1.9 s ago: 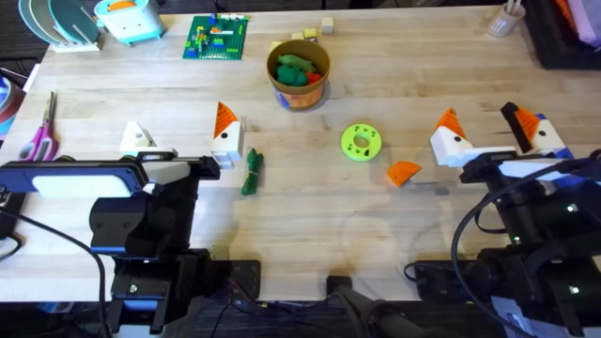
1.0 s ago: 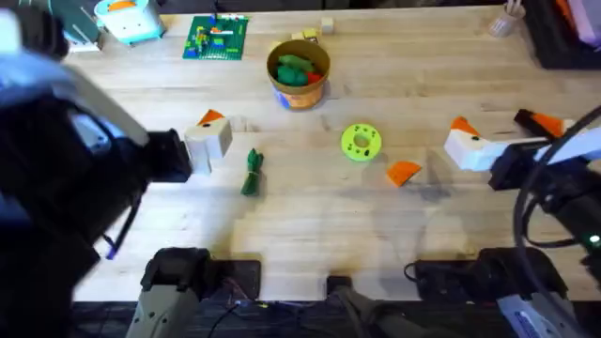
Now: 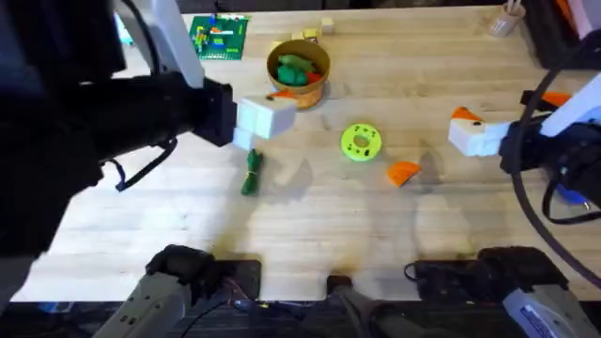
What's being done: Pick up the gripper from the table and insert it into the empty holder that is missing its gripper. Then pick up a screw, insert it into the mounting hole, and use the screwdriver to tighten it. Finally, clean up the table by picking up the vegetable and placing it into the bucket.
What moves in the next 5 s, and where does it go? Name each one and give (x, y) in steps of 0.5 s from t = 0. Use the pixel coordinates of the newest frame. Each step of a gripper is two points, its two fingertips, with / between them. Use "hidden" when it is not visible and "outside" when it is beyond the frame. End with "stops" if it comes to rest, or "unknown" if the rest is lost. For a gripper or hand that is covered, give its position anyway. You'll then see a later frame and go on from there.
left gripper: (203, 77)/(289, 90) (199, 23)/(311, 64) (198, 29)/(307, 83) (220, 84)/(309, 130) (235, 118)/(311, 158) (238, 119)/(312, 159) (248, 124)/(320, 173) (266, 135)/(329, 197) (273, 140)/(332, 207) stops
right gripper: (460, 107)/(525, 94) (460, 107)/(525, 94) (460, 107)/(525, 94) (460, 107)/(525, 94) (460, 107)/(525, 94) (460, 107)/(525, 94) (460, 107)/(525, 94) (447, 125)/(504, 111) (425, 161)/(474, 138) (390, 169)/(435, 148) (388, 174)/(418, 156)

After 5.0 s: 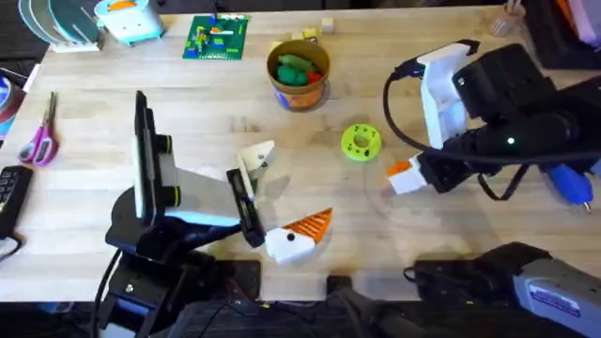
orange gripper finger: (403, 173) (397, 172) (338, 145) (300, 149) (288, 155) (275, 156) (265, 153) (256, 148) (254, 146) (254, 149) (264, 149)
left gripper: (273, 140)/(332, 207) (273, 140)/(332, 207) (273, 140)/(332, 207) (273, 140)/(332, 207) (272, 138)/(332, 206) (263, 135)/(327, 193) (256, 133)/(322, 182) (249, 131)/(317, 173) (246, 129)/(316, 169) (249, 131)/(317, 173) (288, 140)/(322, 180)
right gripper: (388, 174)/(418, 156) (394, 175)/(404, 164) (333, 148)/(342, 148) (302, 147)/(311, 153) (292, 150)/(301, 158) (280, 148)/(291, 156) (265, 145)/(276, 152) (248, 142)/(260, 147) (245, 140)/(257, 146) (245, 143)/(258, 149) (254, 132)/(273, 155)

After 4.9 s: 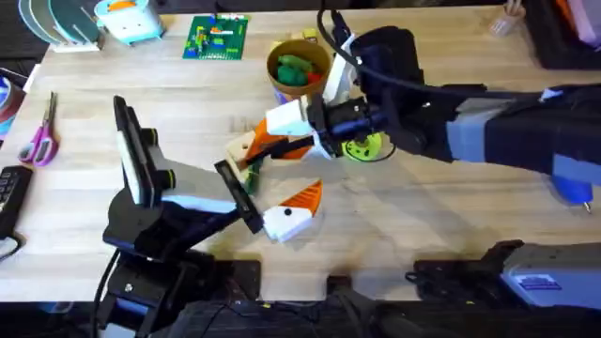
orange gripper finger: (263, 148) (266, 149) (278, 159) stops
left gripper: (287, 140)/(321, 179) (291, 142)/(323, 183) (306, 157)/(332, 206) stops
right gripper: (254, 132)/(271, 155) (257, 130)/(277, 157) (270, 113)/(287, 134) (326, 66)/(345, 88) (354, 138)/(365, 133) (360, 155)/(369, 148) (363, 155)/(368, 150) (364, 154)/(368, 150) (364, 153)/(368, 149) (364, 152)/(368, 148) (341, 134)/(345, 131)

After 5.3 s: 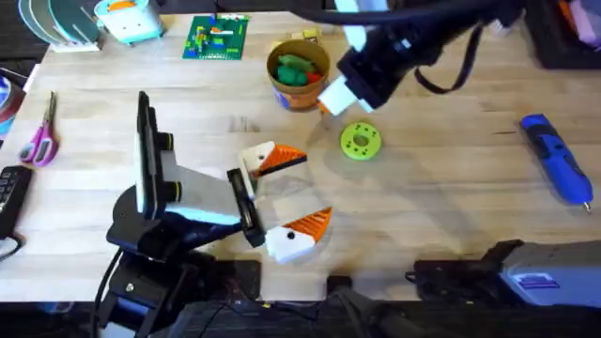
orange gripper finger: (278, 159) (278, 159) (278, 159) (278, 159) (278, 159) (278, 159) (278, 159) (281, 164) (288, 177) (292, 183) (292, 183)
small black screw: (327, 126) hidden hidden hidden hidden (261, 156) (261, 156) (263, 161) (268, 174) (270, 181) (270, 181)
left gripper: (306, 157)/(332, 207) (306, 157)/(332, 207) (306, 157)/(332, 207) (306, 157)/(332, 207) (306, 157)/(332, 207) (306, 157)/(332, 207) (306, 157)/(332, 207) (309, 162)/(329, 200) (316, 173)/(322, 187) (318, 178)/(319, 181) (318, 178)/(319, 181)
right gripper: (323, 120)/(328, 118) (266, 136)/(269, 132) (264, 144)/(267, 140) (262, 152)/(265, 148) (264, 164)/(263, 157) (291, 181)/(279, 156) (356, 152)/(368, 106) (388, 151)/(397, 112) (386, 158)/(391, 122) (401, 131)/(420, 101) (462, 97)/(499, 81)

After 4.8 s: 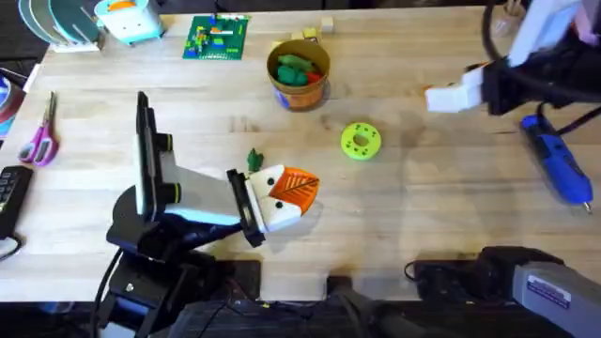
blue electric screwdriver: (557, 160) (557, 160) (557, 160) (557, 160) (557, 160) (556, 161) (558, 146) (570, 123) (548, 80) (435, 51) (331, 61)
right gripper: (425, 92)/(463, 72) (516, 103)/(554, 93) (519, 140)/(554, 127) (508, 151)/(547, 132) (515, 146)/(550, 131) (525, 140)/(551, 131) (535, 122)/(563, 116) (541, 112)/(570, 108) outside (445, 14)/(470, 1) (330, 33)/(358, 2)

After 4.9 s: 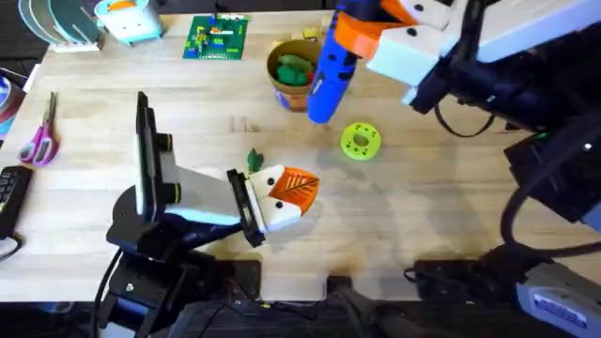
blue electric screwdriver: (337, 58) (308, 70) (277, 87) (265, 87) (262, 87) (259, 89) (257, 87) (257, 86) (258, 85) stops
right gripper: (337, 28)/(364, 0) (300, 54)/(332, 12) (261, 82)/(295, 33) (243, 81)/(274, 31) (238, 80)/(269, 30) (234, 84)/(264, 34) (233, 81)/(263, 31) (233, 80)/(263, 30) (234, 78)/(263, 28) stops

